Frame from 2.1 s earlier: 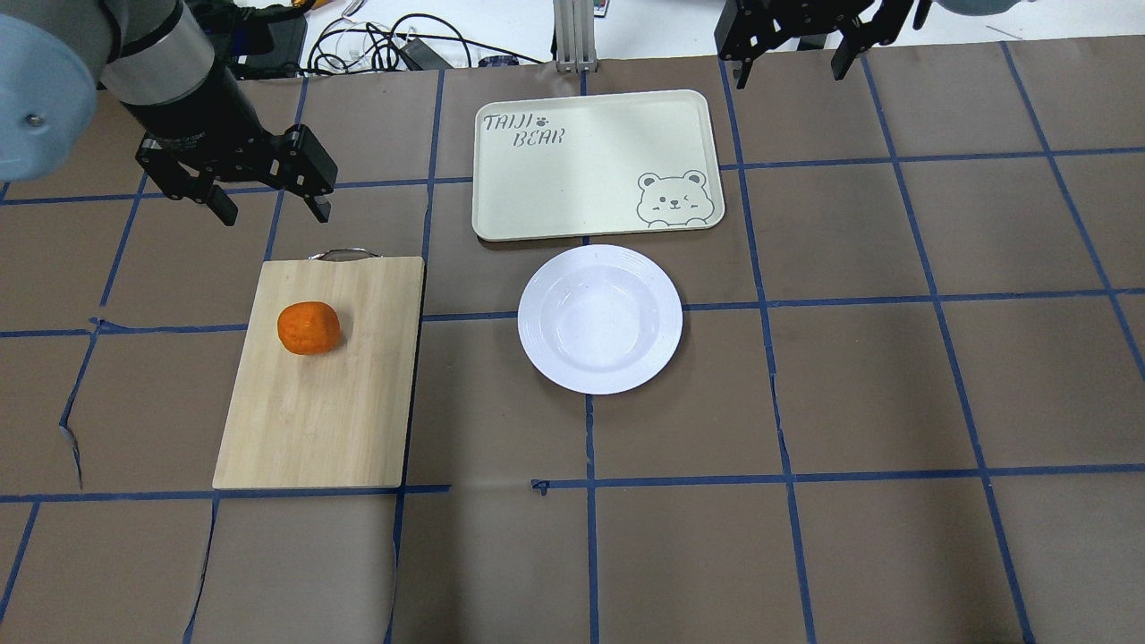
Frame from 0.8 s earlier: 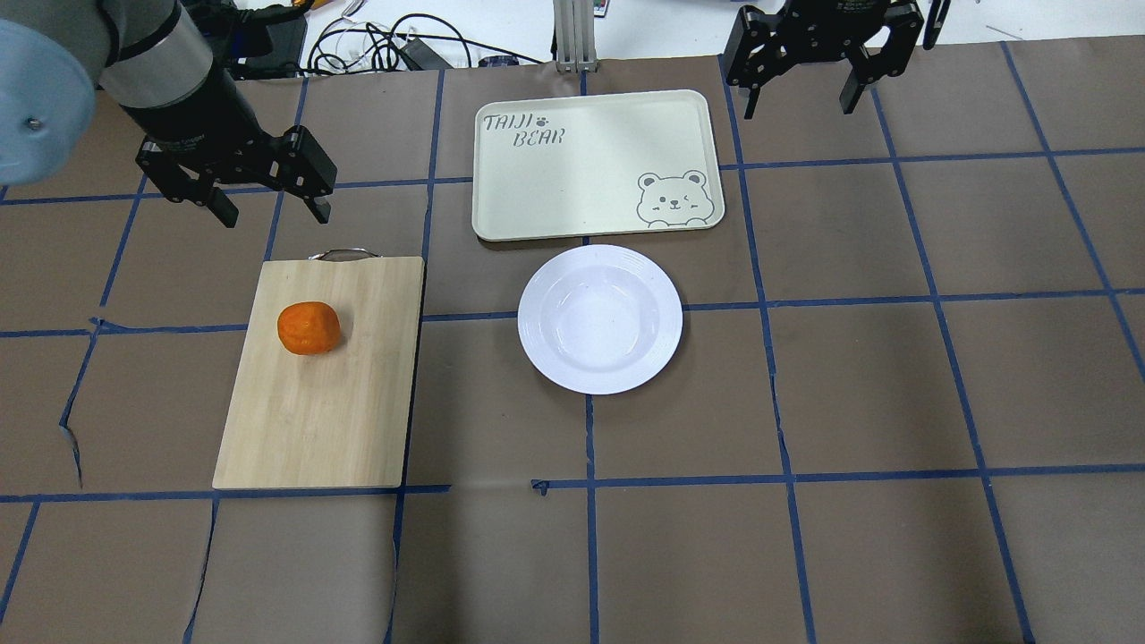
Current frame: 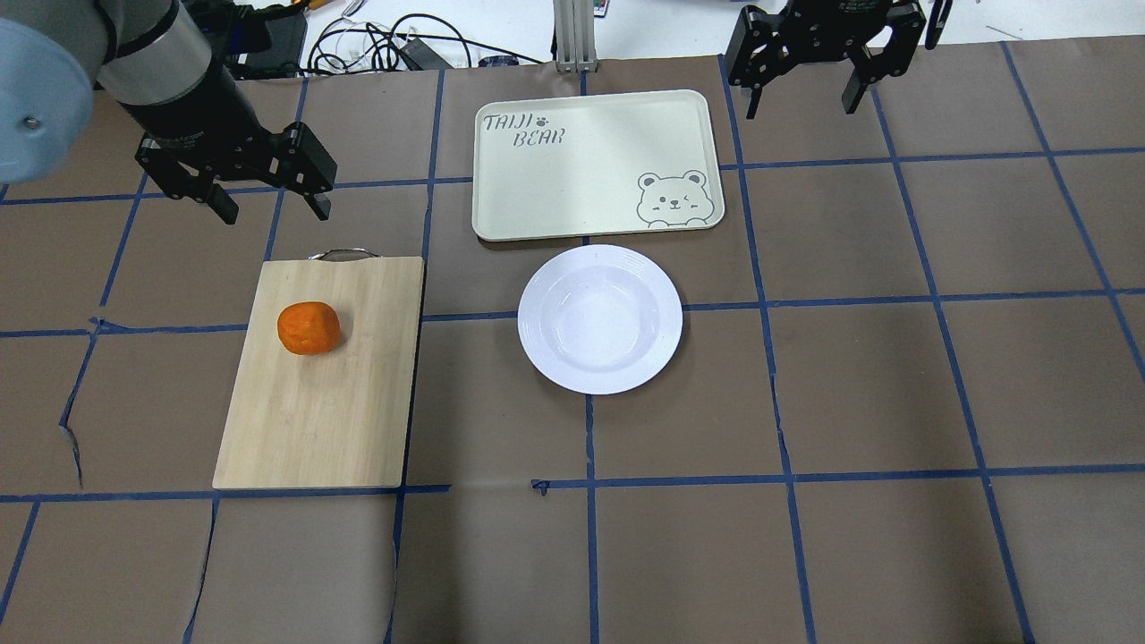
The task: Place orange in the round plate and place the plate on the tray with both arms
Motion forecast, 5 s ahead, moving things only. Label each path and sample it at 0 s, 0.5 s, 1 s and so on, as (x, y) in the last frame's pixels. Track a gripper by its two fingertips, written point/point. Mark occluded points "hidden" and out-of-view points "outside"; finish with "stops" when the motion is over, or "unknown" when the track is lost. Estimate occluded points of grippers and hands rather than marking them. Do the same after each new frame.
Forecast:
orange: (308, 327) (308, 327) (308, 327) (308, 327) (308, 327) (308, 327) (308, 327) (308, 327) (308, 327) (338, 320) (412, 303)
robot's left gripper: (237, 217)/(322, 212) (236, 217)/(322, 212) (236, 219)/(322, 214) (227, 212)/(311, 208) (199, 234)/(283, 241) (228, 278)/(300, 266) (252, 297)/(317, 280) (269, 315)/(330, 299) (280, 326)/(335, 312) (287, 325)/(332, 309) (350, 283)/(392, 257)

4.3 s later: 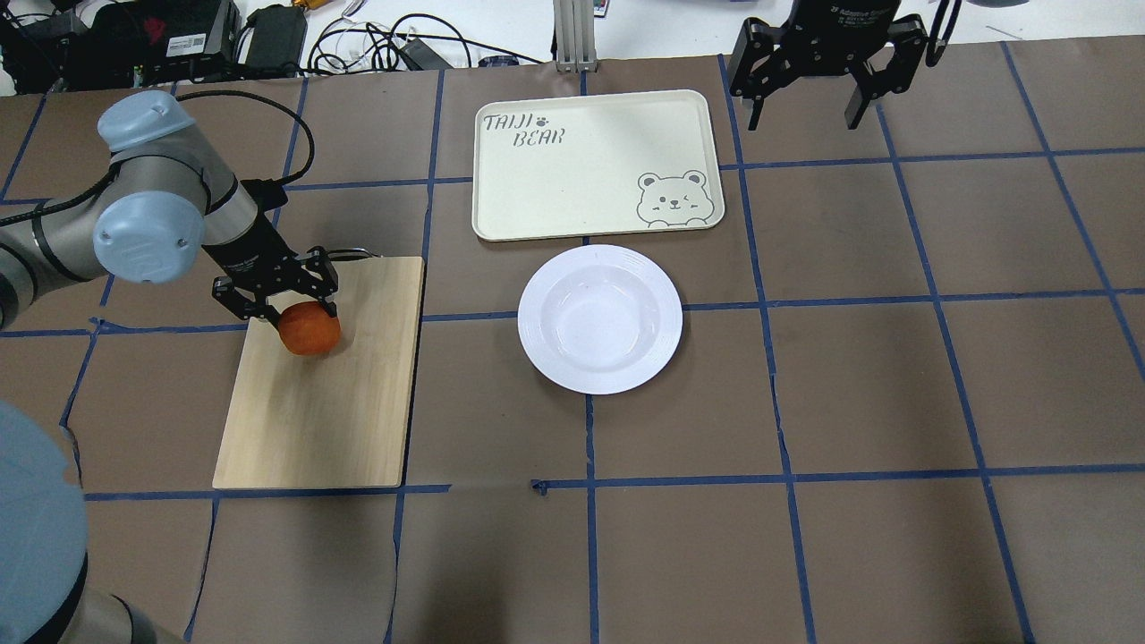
orange: (308, 327) (382, 310) (456, 292) (519, 281) (546, 290) (572, 299) (594, 306) stops
robot's left gripper: (286, 328)/(331, 314) (305, 303)/(349, 282) (432, 277)/(471, 247) (532, 309)/(571, 278) (556, 314)/(597, 280) (507, 266)/(562, 228) (343, 192)/(408, 166) (237, 198)/(309, 168) (227, 212)/(304, 187) (245, 227)/(323, 207) (247, 235)/(326, 227)
robot's right gripper: (754, 124)/(845, 124) (754, 124)/(845, 124) (755, 125)/(846, 125) (755, 132)/(845, 131) (754, 137)/(844, 137) (739, 135)/(825, 137) (677, 205)/(746, 216) (650, 277)/(710, 293) (636, 306)/(692, 323) (628, 318)/(682, 334) (623, 325)/(660, 337)

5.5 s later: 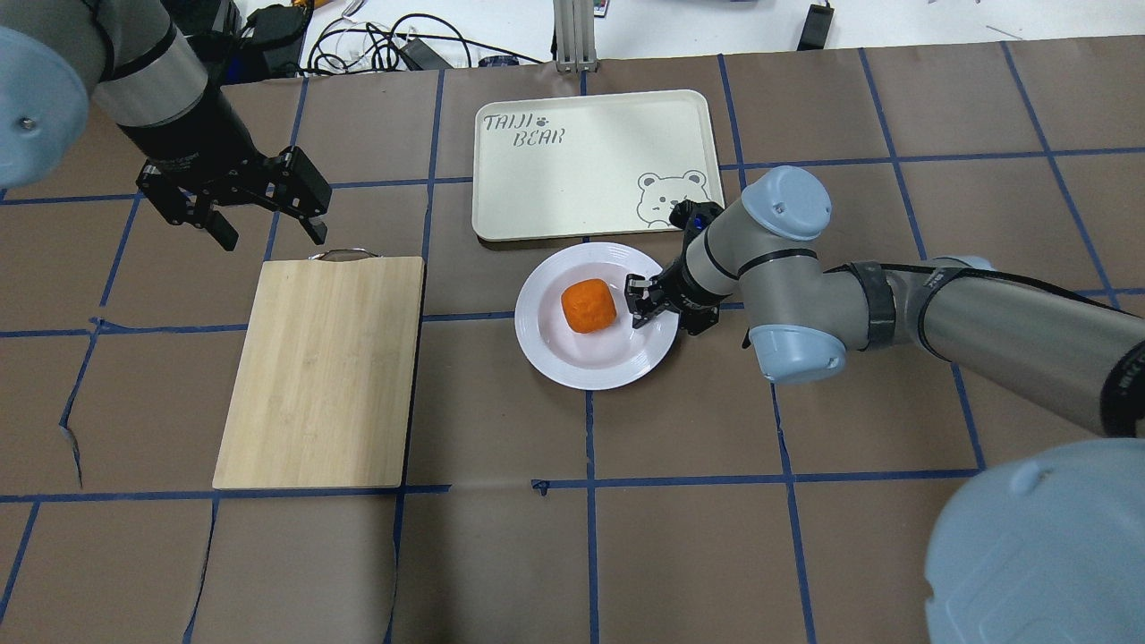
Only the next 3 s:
orange: (589, 304) (574, 246) (564, 172) (570, 140) (578, 122) (586, 123) (594, 125)
white round plate: (596, 315) (592, 268) (589, 195) (592, 161) (596, 142) (602, 142) (608, 143)
robot's left gripper: (235, 244)/(318, 238) (214, 248)/(300, 245) (211, 250)/(297, 248) (212, 251)/(298, 249) (228, 247)/(314, 247) (233, 241)/(318, 243) (234, 240)/(320, 241)
robot's right gripper: (635, 319)/(646, 323) (637, 276)/(642, 278) (636, 196)/(640, 198) (631, 148)/(635, 150) (644, 143)/(650, 146) (677, 108)/(715, 123) (700, 103)/(776, 110)

